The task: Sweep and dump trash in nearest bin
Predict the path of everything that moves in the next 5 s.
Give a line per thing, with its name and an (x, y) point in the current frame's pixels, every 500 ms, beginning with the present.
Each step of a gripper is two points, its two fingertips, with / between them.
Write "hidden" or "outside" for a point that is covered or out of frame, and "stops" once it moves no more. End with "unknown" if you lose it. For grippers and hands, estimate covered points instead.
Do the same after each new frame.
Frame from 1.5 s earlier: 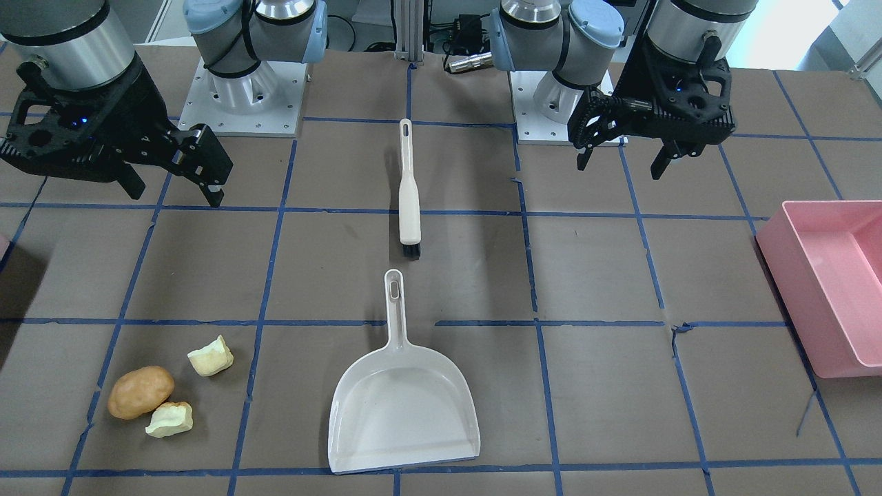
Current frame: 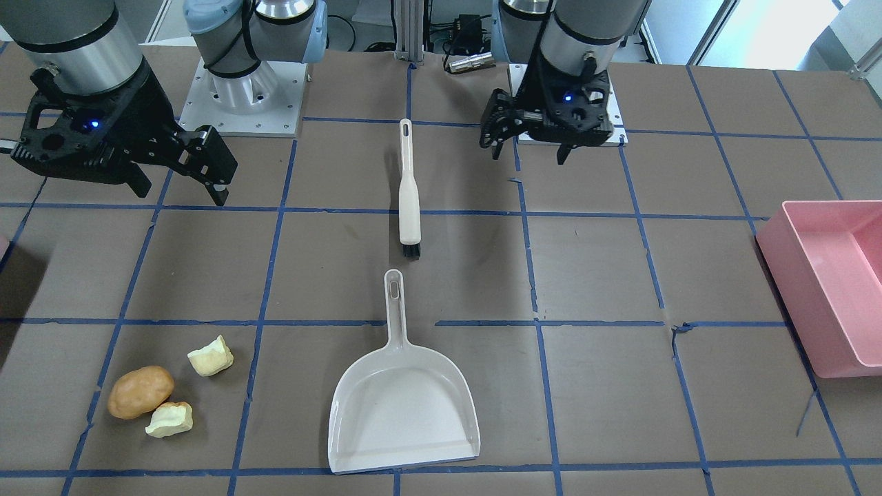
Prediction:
white hand brush: (408, 192) (408, 192) (408, 192) (408, 192) (408, 192) (408, 192) (408, 192) (408, 192) (405, 189) (400, 186) (403, 168)
robot's left gripper: (553, 161)/(494, 156) (482, 164)/(431, 160) (447, 156)/(400, 152) (424, 156)/(379, 154) (424, 160)/(381, 156) (421, 151)/(379, 148) (421, 149)/(379, 146) (421, 151)/(383, 148) (412, 153)/(398, 152) (410, 151)/(397, 150) (415, 124)/(402, 123)
robot's right gripper: (221, 200)/(150, 193) (221, 196)/(150, 189) (221, 195)/(149, 187) (220, 197)/(149, 190) (223, 196)/(152, 189) (224, 197)/(153, 189) (225, 197)/(154, 190) (227, 198)/(156, 191) (227, 198)/(156, 192) (227, 202)/(157, 195) (277, 229)/(208, 227)

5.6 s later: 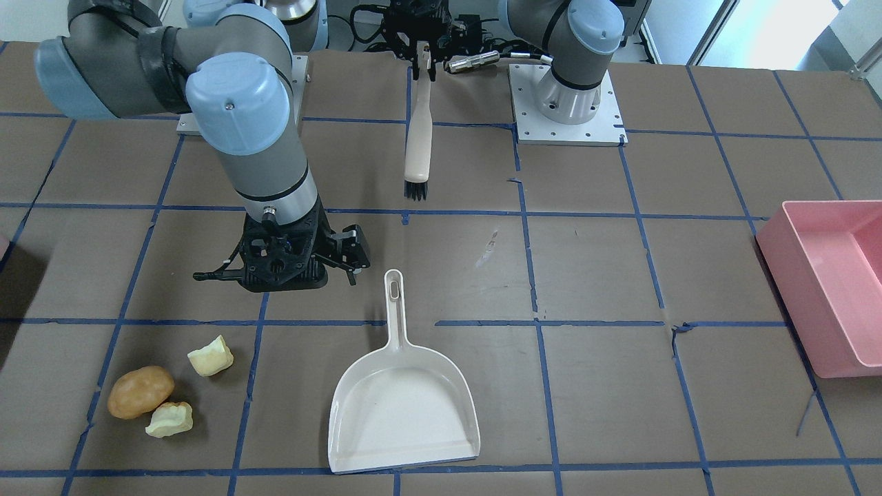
white hand brush: (418, 124) (472, 153) (526, 182) (569, 203) (584, 206) (599, 208) (604, 210) (583, 225) (545, 256) (506, 286) (447, 318)
white dustpan: (402, 387) (402, 387) (402, 387) (403, 387) (403, 388) (404, 388) (400, 391) (346, 389) (235, 381) (123, 372) (55, 370)
robot's left gripper: (432, 81)/(418, 80) (468, 93)/(453, 92) (532, 125)/(517, 124) (591, 143)/(575, 142) (613, 145)/(596, 145) (613, 145)/(597, 145) (611, 146)/(595, 145) (607, 149)/(591, 149) (597, 160)/(581, 160) (541, 203)/(525, 203) (432, 257)/(415, 257)
robot's right gripper: (352, 279)/(289, 284) (379, 303)/(320, 309) (419, 307)/(364, 317) (425, 304)/(374, 312) (419, 305)/(370, 313) (407, 312)/(381, 316) (402, 313)/(384, 316) (357, 310)/(337, 314) (216, 297)/(193, 307) (63, 280)/(40, 294) outside

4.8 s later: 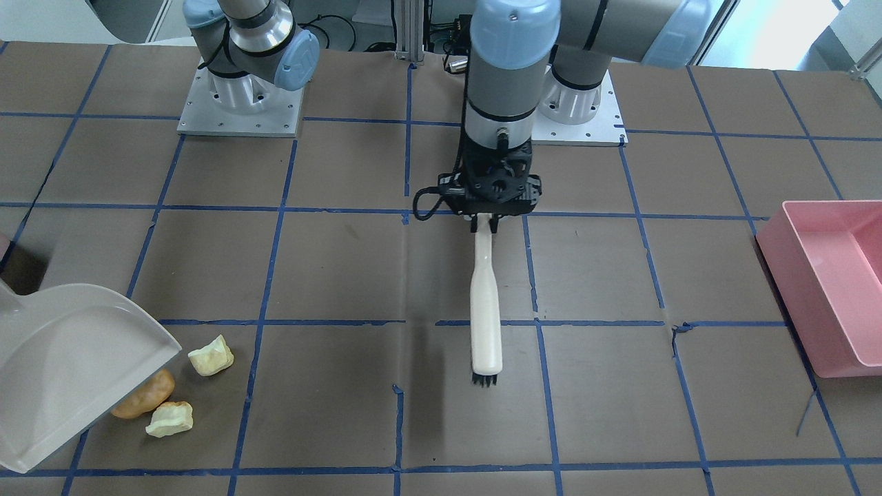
white hand brush: (485, 303) (401, 336) (316, 370) (249, 391) (227, 381) (199, 370) (172, 359) (142, 348) (111, 338) (140, 342) (169, 346)
white dustpan: (62, 368) (47, 373) (33, 379) (25, 384) (35, 389) (43, 390) (51, 391) (59, 391) stops
brown potato: (141, 391) (141, 391) (141, 391) (141, 391) (141, 391) (130, 385) (119, 379) (111, 373) stops
pale bread chunk: (211, 357) (211, 357) (211, 357) (211, 357) (210, 357) (192, 349) (173, 339) (157, 332) stops
pale bread chunk: (170, 419) (170, 419) (170, 419) (170, 419) (170, 419) (156, 417) (142, 415) (131, 411) (138, 400) stops
robot's left gripper: (488, 231)/(472, 230) (372, 293)/(356, 292) (315, 321)/(299, 320) (272, 328)/(256, 327) (254, 321)/(239, 319) (233, 304)/(218, 302) (210, 295)/(195, 293) (181, 285)/(166, 282) (152, 270)/(136, 266) (140, 256)/(124, 252) (194, 268)/(178, 265)

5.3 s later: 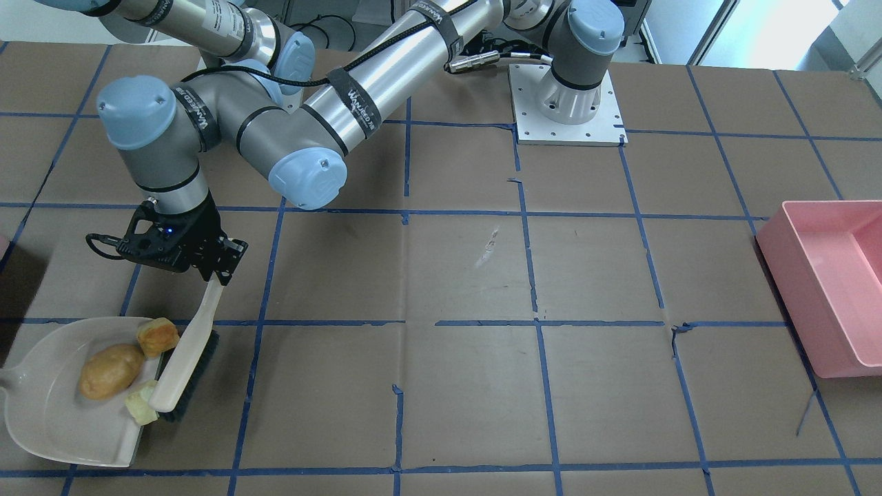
white hand brush: (187, 349) (172, 346) (156, 343) (141, 340) (104, 325) (118, 312) (220, 304) (322, 295) (390, 278) (397, 245) (404, 213)
white dustpan: (66, 391) (66, 391) (66, 391) (66, 391) (70, 393) (69, 392) (57, 385) (46, 379) (39, 375) hidden hidden
brown potato: (112, 371) (107, 370) (102, 369) (96, 368) (96, 372) (88, 371) (66, 362) (43, 352) (29, 346) hidden hidden
pale bread chunk: (157, 336) (155, 337) (153, 338) (152, 339) (142, 339) (130, 335) (112, 325) (94, 314) (83, 307) hidden hidden
pale bread chunk: (145, 405) (141, 404) (136, 403) (132, 402) (136, 401) (129, 399) (106, 392) (83, 386) (69, 382) hidden hidden
robot's left gripper: (224, 283)/(210, 280) (236, 294)/(222, 292) (211, 288)/(196, 285) (179, 275)/(164, 272) (144, 258)/(128, 254) (142, 242)/(127, 237) (214, 246)/(201, 242) (342, 242)/(328, 239) (439, 204)/(423, 202) (451, 163)/(436, 164) (421, 145)/(407, 145)

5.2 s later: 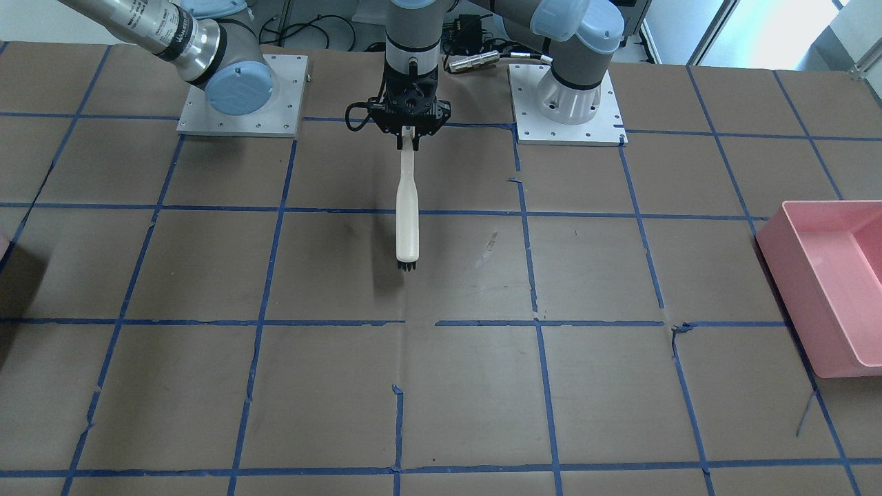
white hand brush: (407, 201) (408, 197) (409, 194) (412, 193) (410, 187) (411, 183) stops
white dustpan: hidden hidden hidden hidden hidden hidden hidden (65, 356) (133, 389) (201, 422) (254, 437)
robot's right gripper: outside outside outside outside outside outside outside (30, 263)/(6, 273) (123, 328)/(100, 337) (204, 348)/(181, 354) (257, 350)/(236, 354)

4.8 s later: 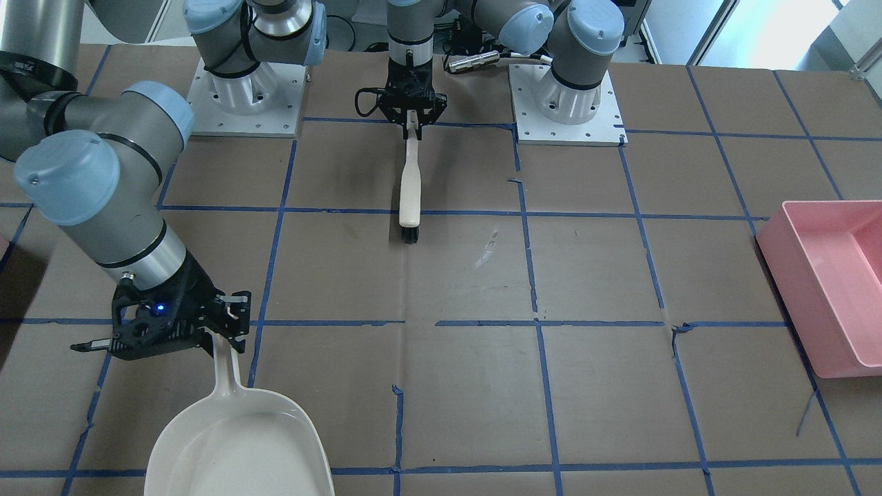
white dustpan: (238, 440) (273, 434) (307, 428) (338, 418) (362, 406) (382, 395) (391, 389) stops
robot's left gripper: (418, 139)/(406, 139) (417, 140)/(403, 139) (426, 136)/(389, 134) (420, 131)/(375, 125) (452, 141)/(406, 129) (531, 155)/(478, 148) (632, 145)/(568, 139) (666, 145)/(598, 139) (658, 156)/(592, 151) (643, 172)/(578, 165) (623, 171)/(560, 164)
robot's right gripper: (240, 350)/(219, 354) (267, 350)/(245, 354) (295, 348)/(274, 352) (344, 333)/(324, 336) (361, 327)/(341, 329) (383, 317)/(363, 318) (398, 304)/(380, 306) (397, 307)/(379, 308) (397, 309)/(379, 310) (406, 308)/(371, 311) (400, 316)/(356, 318)

